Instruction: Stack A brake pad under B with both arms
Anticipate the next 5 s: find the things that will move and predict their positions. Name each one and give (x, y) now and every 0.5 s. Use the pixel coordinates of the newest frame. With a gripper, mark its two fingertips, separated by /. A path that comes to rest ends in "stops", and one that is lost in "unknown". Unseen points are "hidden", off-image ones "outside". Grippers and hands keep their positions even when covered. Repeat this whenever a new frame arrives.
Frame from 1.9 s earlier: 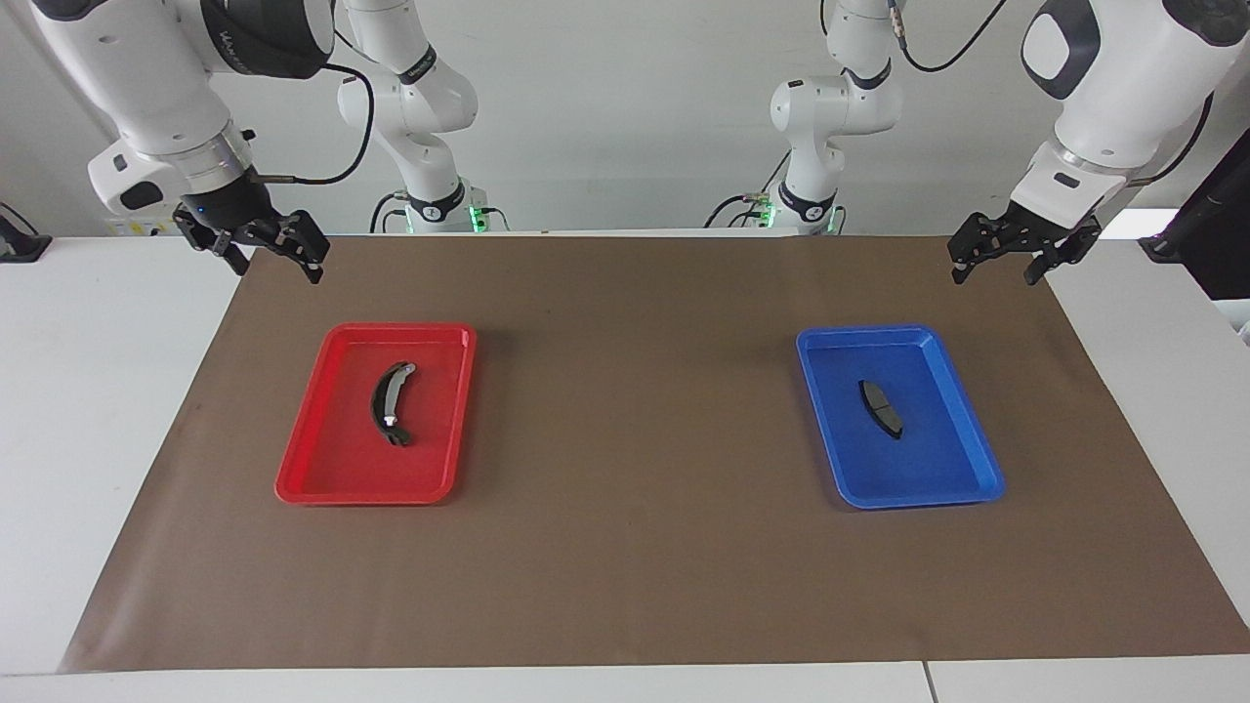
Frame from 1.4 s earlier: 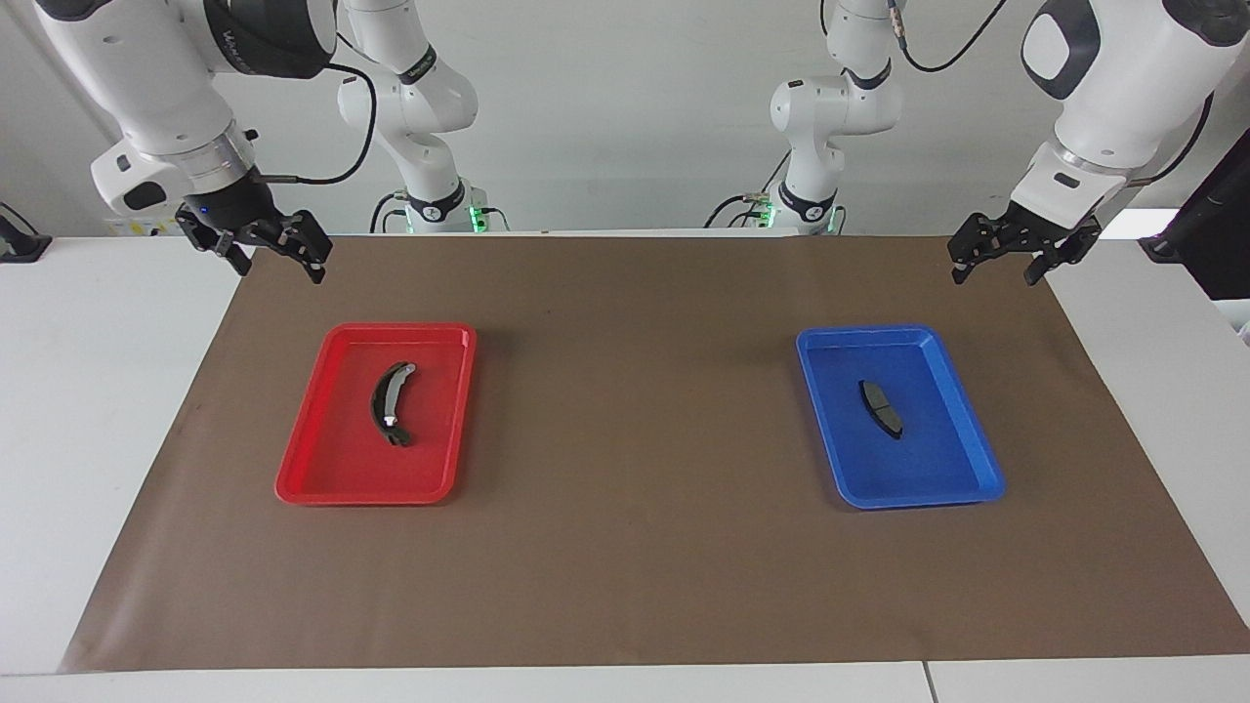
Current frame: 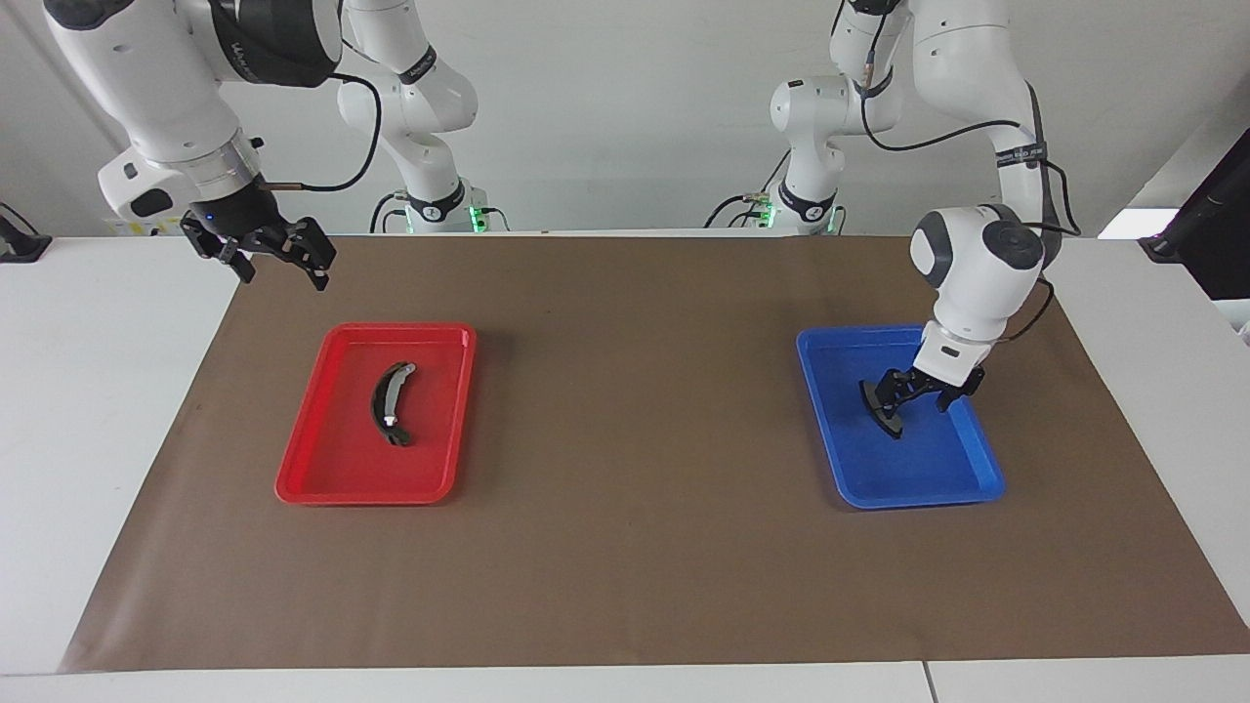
small dark flat brake pad: (881, 408) (881, 408) (886, 400) (868, 387) (708, 399) (640, 416) stops
curved black and grey brake shoe: (393, 402) (393, 402) (393, 402) (393, 402) (393, 402) (393, 402) (398, 402) (495, 403) (582, 407) (626, 412) (632, 414)
robot's left gripper: (892, 414)/(942, 408) (866, 419)/(912, 411) (877, 414)/(897, 411) (861, 389)/(882, 388) (696, 401)/(718, 401) (632, 419)/(652, 420) (637, 406)/(690, 407) (802, 356)/(861, 351) (925, 311)/(987, 307) (970, 275)/(1036, 270) (968, 273)/(1034, 268)
robot's right gripper: (250, 275)/(318, 283) (291, 329)/(353, 331) (334, 393)/(390, 390) (355, 405)/(408, 401) (362, 410)/(408, 406) (377, 413)/(401, 411) (379, 413)/(404, 411) (457, 405)/(482, 405) (567, 418)/(592, 419) (605, 415)/(629, 417) (610, 420)/(634, 420)

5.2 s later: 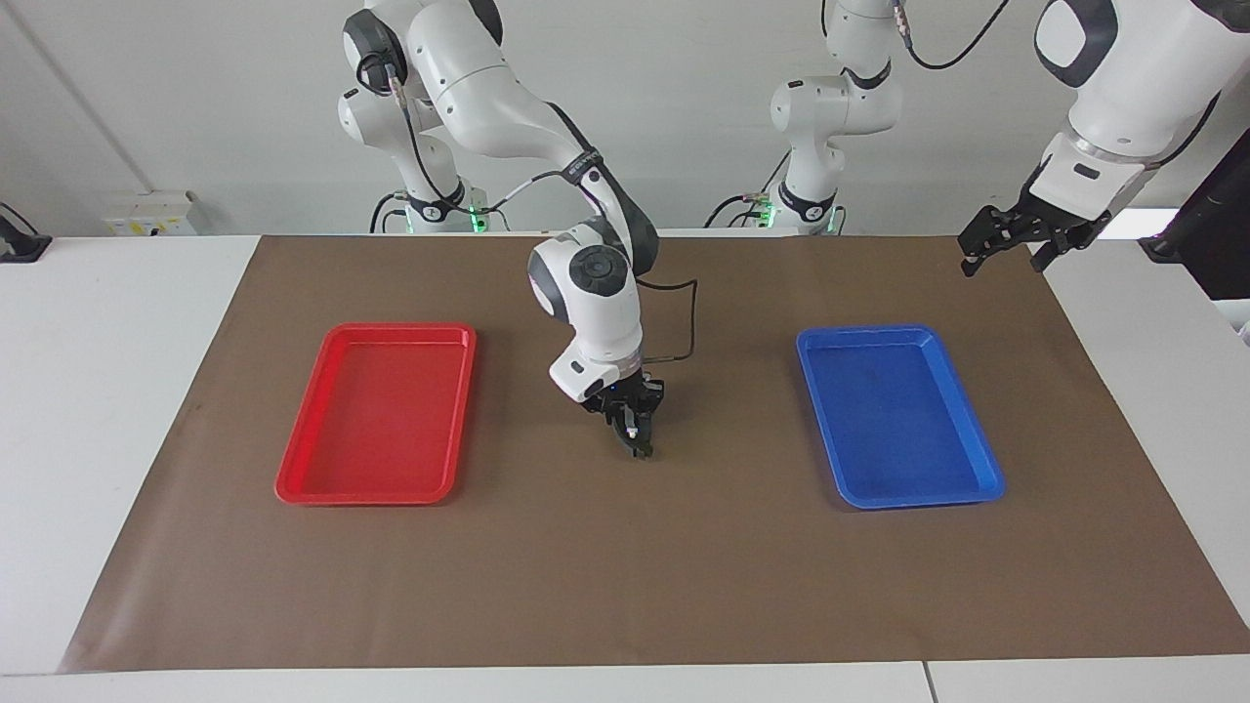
robot's right gripper: (611, 422)/(634, 422) (610, 421)/(634, 421) (617, 420)/(641, 420) (616, 420)/(639, 420) (601, 415)/(653, 415) (513, 420)/(572, 426) (372, 375)/(436, 384) (282, 322)/(348, 334) (249, 268)/(318, 282) stops

